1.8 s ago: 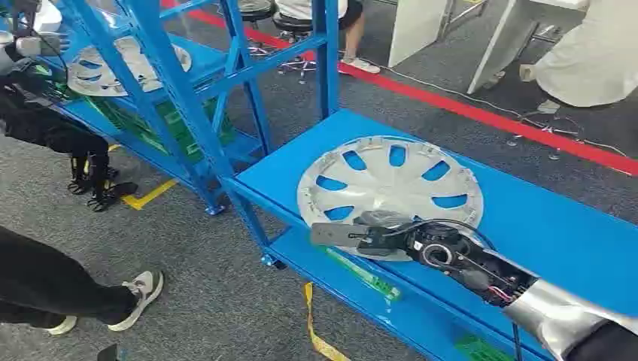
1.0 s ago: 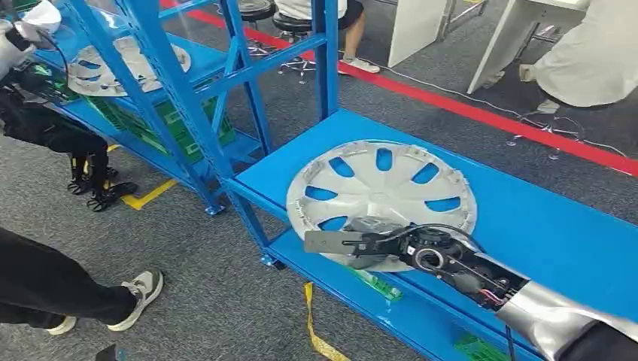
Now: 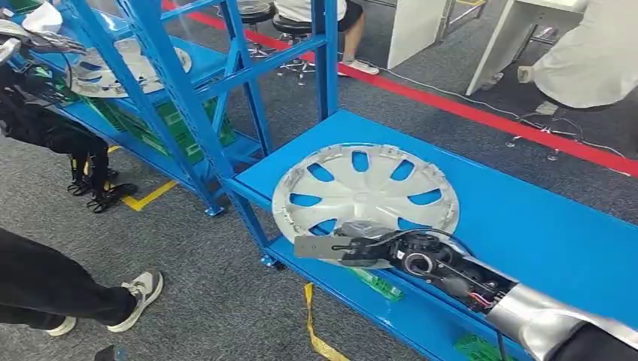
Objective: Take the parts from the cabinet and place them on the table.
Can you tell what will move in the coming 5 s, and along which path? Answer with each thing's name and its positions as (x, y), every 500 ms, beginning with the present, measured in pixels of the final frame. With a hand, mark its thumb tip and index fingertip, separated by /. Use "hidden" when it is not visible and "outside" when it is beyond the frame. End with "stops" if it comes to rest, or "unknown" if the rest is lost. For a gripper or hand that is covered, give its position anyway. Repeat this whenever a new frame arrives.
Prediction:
silver wheel cover: (366, 204) (390, 196) (419, 178) (446, 152) (437, 146) (399, 154) (372, 162) (361, 169) (349, 177) (347, 182) (341, 183)
silver wheel cover: (128, 66) (128, 66) (128, 66) (128, 66) (128, 65) (130, 64) (132, 63) (136, 62) (140, 60) (146, 46) (129, 34)
right robot hand: (333, 254)/(331, 232) (347, 238)/(343, 216) (370, 213)/(375, 194) (400, 187)/(424, 173) (402, 194)/(432, 178) (373, 225)/(401, 196) (351, 247)/(379, 209) (343, 253)/(369, 215) (334, 259)/(360, 221) (332, 264)/(358, 225) (323, 263)/(351, 225)

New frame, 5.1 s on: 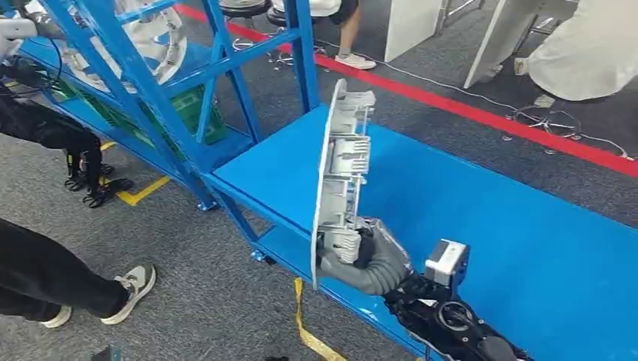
silver wheel cover: (340, 182) (345, 184) (346, 185) (341, 185) (336, 185) (341, 189) (341, 189) (339, 189) (336, 191) (326, 194) (317, 199)
silver wheel cover: (125, 32) (143, 21) (155, 14) hidden hidden hidden hidden hidden hidden hidden hidden
right robot hand: (321, 262)/(349, 225) (328, 264)/(355, 226) (330, 265)/(357, 226) (326, 264)/(353, 226) (321, 263)/(349, 225) (327, 265)/(354, 228) (327, 264)/(354, 228) (324, 264)/(352, 228) (323, 267)/(350, 231) (314, 269)/(340, 233) (308, 270)/(332, 235)

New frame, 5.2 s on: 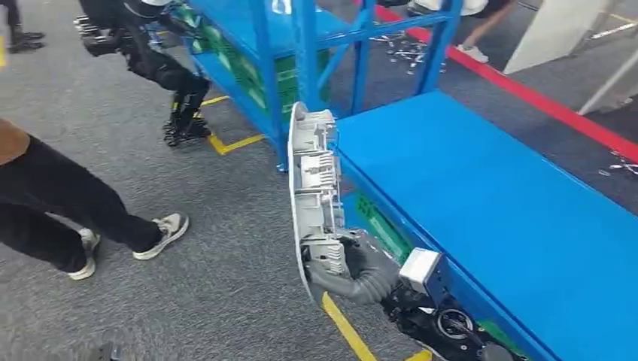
silver wheel cover: (315, 202) (307, 198) (299, 201) (291, 203) (284, 204) (279, 206) (268, 214) (262, 219) (260, 224) (253, 224) (243, 226)
silver wheel cover: hidden hidden hidden hidden hidden (499, 4) (576, 11) (632, 22) hidden hidden hidden
right robot hand: (310, 271)/(332, 237) (297, 269)/(320, 233) (293, 271)/(315, 235) (289, 273)/(309, 236) (285, 274)/(304, 238) (281, 276)/(299, 239) (273, 282)/(292, 244) (269, 288)/(286, 248) (267, 291)/(283, 251) (261, 291)/(277, 251) (255, 294)/(269, 253)

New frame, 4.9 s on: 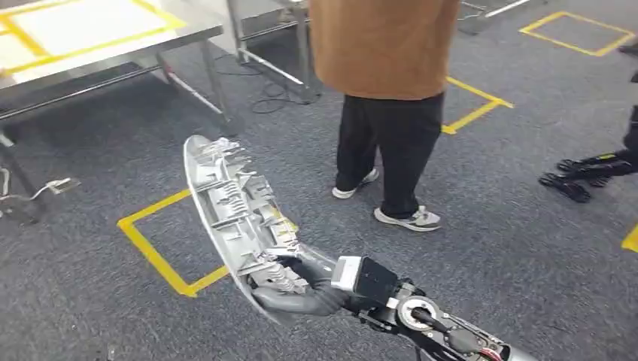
silver wheel cover: (242, 226) (248, 226) (238, 230) (228, 234) (226, 236) (234, 234) (245, 232) (259, 229) (250, 223) (277, 219) (275, 216)
right robot hand: (254, 294)/(268, 253) (259, 292)/(274, 251) (252, 296)/(265, 255) (245, 301)/(256, 259) (242, 302)/(253, 260) (246, 298)/(259, 256) (255, 293)/(269, 252) (271, 286)/(285, 247) (260, 287)/(275, 248) (283, 279)/(303, 241) (277, 274)/(296, 237)

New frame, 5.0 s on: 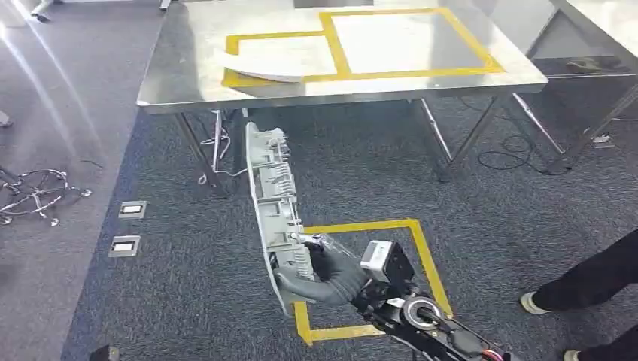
silver wheel cover: (275, 216) (298, 214) (288, 212) (319, 205) (323, 204) (340, 202) (326, 202) (353, 169) (359, 144) (321, 122) (295, 150)
right robot hand: (277, 274)/(296, 237) (299, 272)/(319, 236) (285, 270)/(307, 235) (307, 261)/(334, 229) (309, 259)/(338, 228) (330, 257)/(357, 228) (313, 262)/(341, 229) (340, 253)/(373, 218) (334, 233)/(367, 196) (296, 208)/(306, 180) (281, 218)/(280, 195)

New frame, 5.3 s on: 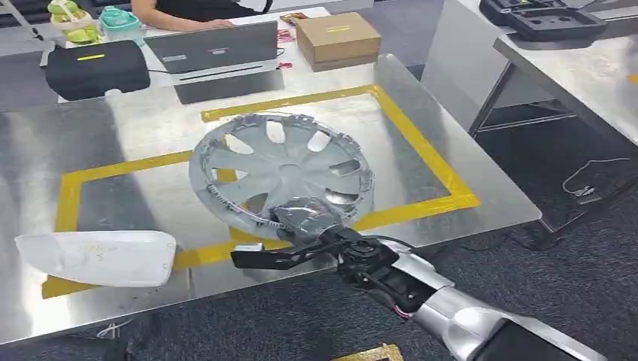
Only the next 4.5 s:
silver wheel cover: (281, 175) (293, 179) (306, 184) (307, 187) (299, 185) (303, 175) (325, 161) (331, 142) (333, 129) (303, 118)
right robot hand: (274, 228)/(269, 209) (276, 235)/(266, 204) (278, 241)/(264, 199) (283, 252)/(268, 183) (282, 264)/(263, 174) (285, 272)/(262, 177) (297, 274)/(273, 180) (294, 277)/(266, 184) (313, 278)/(288, 184) (345, 266)/(276, 186)

